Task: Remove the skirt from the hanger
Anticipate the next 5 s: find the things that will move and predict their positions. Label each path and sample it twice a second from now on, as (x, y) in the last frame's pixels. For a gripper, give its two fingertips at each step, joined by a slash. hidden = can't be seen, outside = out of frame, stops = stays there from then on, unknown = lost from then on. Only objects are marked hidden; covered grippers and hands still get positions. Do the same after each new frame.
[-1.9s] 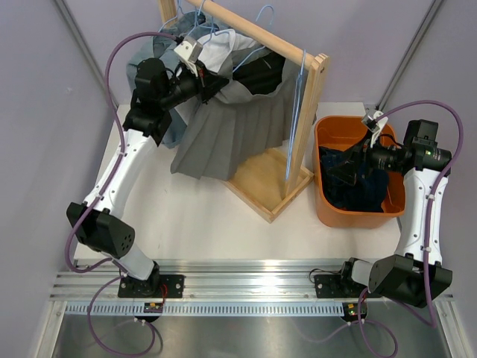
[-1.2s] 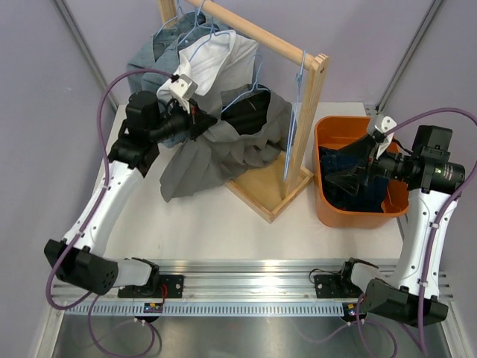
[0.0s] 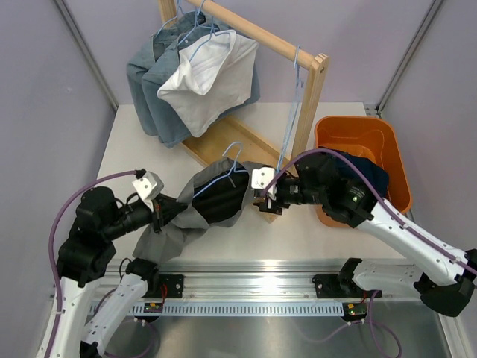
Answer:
grey pleated skirt: (198, 207) (198, 210) (199, 211) (201, 212) (204, 211) (209, 205) (217, 197) (216, 195) (219, 191) stops
light blue wire hanger: (226, 177) (232, 186) (235, 189) (235, 189) (238, 188) (249, 187) (253, 182) (250, 178) (248, 174) stops
light blue wire hanger: (291, 110) (283, 106) (277, 110) (278, 111) (283, 108) (285, 105) stops
robot's left gripper: (187, 203)/(187, 204) (191, 208)/(191, 209) (192, 209)/(192, 209) (193, 210)/(193, 211) (191, 202)/(196, 210) (190, 185)/(200, 197) (172, 168)/(194, 185) (175, 162)/(198, 168) (185, 165)/(208, 167) (192, 168)/(202, 170) (176, 161)/(176, 161)
robot's right gripper: (253, 203)/(255, 183) (239, 191)/(244, 173) (240, 201)/(246, 179) (238, 191)/(243, 176) (241, 181)/(241, 181) (253, 179)/(253, 179) (263, 177)/(263, 177) (255, 175)/(255, 175) (251, 171)/(251, 171) (251, 171)/(251, 171) (256, 174)/(256, 174)

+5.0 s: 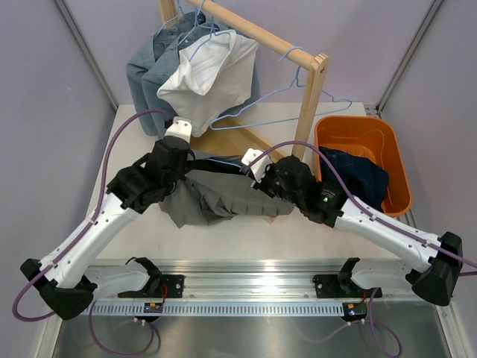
grey pleated skirt: (220, 189) (210, 191) (218, 196) (219, 198) (220, 200) (219, 202) (218, 202) (218, 204) (219, 205) (222, 206) (224, 207)
light blue wire hanger: (244, 173) (235, 178) (232, 181) (228, 189) (225, 195) (221, 196) (211, 196) (206, 198) (204, 196) (198, 186) (194, 181)
robot's left gripper: (174, 160)/(174, 160) (158, 158)/(158, 158) (146, 159)/(176, 164) (201, 162)/(215, 188) (226, 187)/(230, 202) (221, 200)/(222, 200) (209, 200)/(209, 200) (199, 200)/(199, 200) (192, 199)/(192, 199) (187, 190)/(187, 191) (179, 185)/(179, 186)
robot's right gripper: (257, 174)/(257, 174) (261, 179)/(261, 179) (259, 178)/(259, 178) (250, 183)/(250, 183) (251, 186)/(251, 186) (250, 186)/(250, 186) (259, 197)/(261, 178) (271, 207)/(274, 192) (277, 211)/(277, 207) (282, 214)/(283, 207) (281, 215)/(282, 201)

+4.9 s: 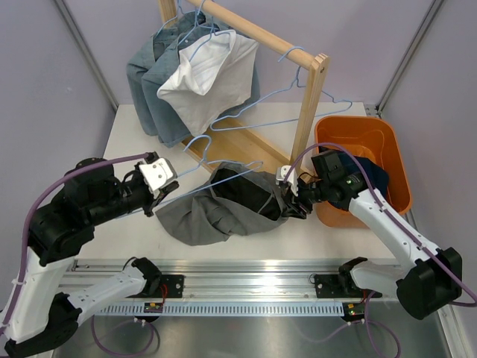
light blue wire hanger: (192, 180) (209, 194) (234, 189) (246, 190) (255, 190) (259, 189) (260, 189) (259, 189) (254, 191) (248, 194) (238, 190)
robot's left gripper: (179, 184)/(180, 184) (194, 199)/(194, 199) (220, 196)/(220, 196) (228, 181)/(233, 200) (208, 179)/(217, 205) (205, 190)/(208, 199) (206, 193)/(209, 202) (209, 201)/(209, 201) (205, 208)/(205, 208) (203, 214)/(203, 214) (197, 215)/(197, 215)
robot's right gripper: (282, 215)/(283, 203) (282, 206)/(279, 183) (267, 201)/(265, 181) (268, 195)/(268, 195) (275, 196)/(275, 196) (279, 196)/(279, 196) (280, 195)/(280, 195) (278, 193)/(278, 193) (275, 194)/(275, 184) (271, 193)/(272, 171) (275, 188)/(277, 162)

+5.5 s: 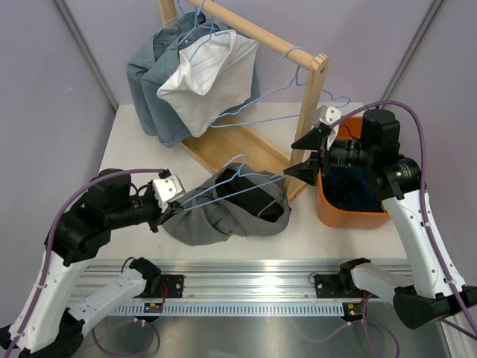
light blue wire hanger: (227, 187) (216, 175) (204, 163) (199, 148) (223, 123) (247, 98) (257, 76) (271, 53) (277, 54) (267, 77) (276, 86)
robot's left gripper: (184, 208)/(184, 208) (176, 201)/(176, 202) (174, 190)/(174, 190) (171, 189)/(172, 189) (189, 160)/(189, 160) (211, 128)/(211, 128) (214, 105)/(214, 106) (228, 83)/(228, 83) (234, 85)/(234, 85) (225, 101)/(226, 101) (212, 96)/(229, 113)
robot's right gripper: (284, 170)/(291, 146) (286, 169)/(293, 147) (287, 170)/(295, 149) (288, 171)/(296, 150) (289, 174)/(297, 152) (290, 175)/(297, 152) (292, 177)/(298, 153) (291, 176)/(297, 152) (292, 179)/(298, 154) (292, 180)/(297, 156) (294, 195)/(297, 170)

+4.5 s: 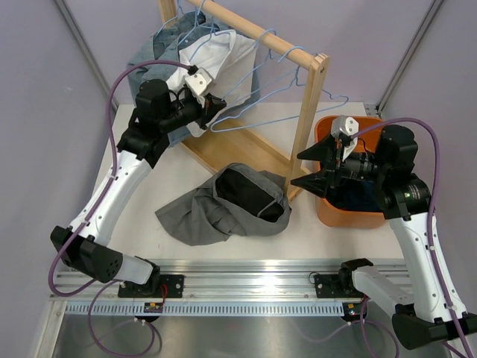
grey pleated skirt: (225, 207) (225, 207) (225, 207) (225, 207) (225, 207) (224, 207) (228, 212) (269, 225) (351, 186) (394, 132) (385, 147)
light blue wire hanger: (267, 78) (276, 86) (259, 81) (256, 91) (257, 95) (258, 96) (259, 93) (255, 82) (261, 89) stops
light blue wire hanger: (284, 101) (285, 106) (281, 107) (276, 110) (281, 108) (283, 107) (281, 107) (284, 111) (281, 107) (277, 105) (284, 103)
robot's left gripper: (225, 102)/(226, 103) (210, 95)/(229, 113) (165, 108)/(196, 122) (140, 146)/(173, 152) (145, 161)/(176, 164) (147, 166)/(177, 170) (151, 161)/(180, 166) (151, 154)/(181, 160) (149, 146)/(180, 154) (145, 146)/(177, 155) (144, 148)/(175, 158)
robot's right gripper: (292, 180)/(297, 156) (294, 197)/(297, 172) (294, 213)/(295, 188) (275, 206)/(281, 180) (243, 210)/(252, 185) (247, 226)/(250, 210) (276, 233)/(276, 233) (313, 165)/(313, 165) (396, 78)/(396, 78) outside (430, 45)/(430, 45)

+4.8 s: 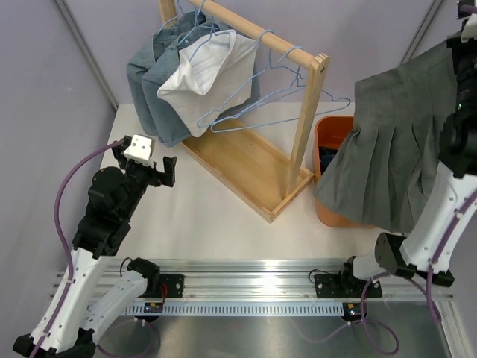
grey pleated skirt: (394, 142) (376, 153) (367, 161) (371, 162) stops
white garment: (211, 78) (211, 78) (211, 78) (211, 78) (211, 78) (211, 78) (212, 78) (215, 74) (219, 66) (228, 61) (245, 69)
light blue wire hanger: (209, 39) (209, 39) (209, 39) (209, 39) (209, 39) (209, 39) (210, 38) (211, 34) (214, 28) (222, 23) (239, 31)
robot's left gripper: (144, 147)/(176, 157) (143, 150)/(174, 160) (148, 147)/(179, 156) (145, 121)/(178, 127) (149, 62)/(181, 65) (186, 44)/(210, 51) (185, 45)/(203, 53) (195, 56)/(195, 56) (205, 45)/(205, 45) (212, 45)/(213, 45) (226, 52)/(227, 52)
robot's right gripper: outside (371, 103)/(371, 103) (339, 158)/(339, 158) (335, 169)/(341, 169) (333, 163)/(352, 158) (329, 172)/(344, 159) (325, 174)/(339, 160) (323, 175)/(337, 162) (323, 178)/(336, 166) (321, 180)/(334, 169) (320, 181)/(333, 170)

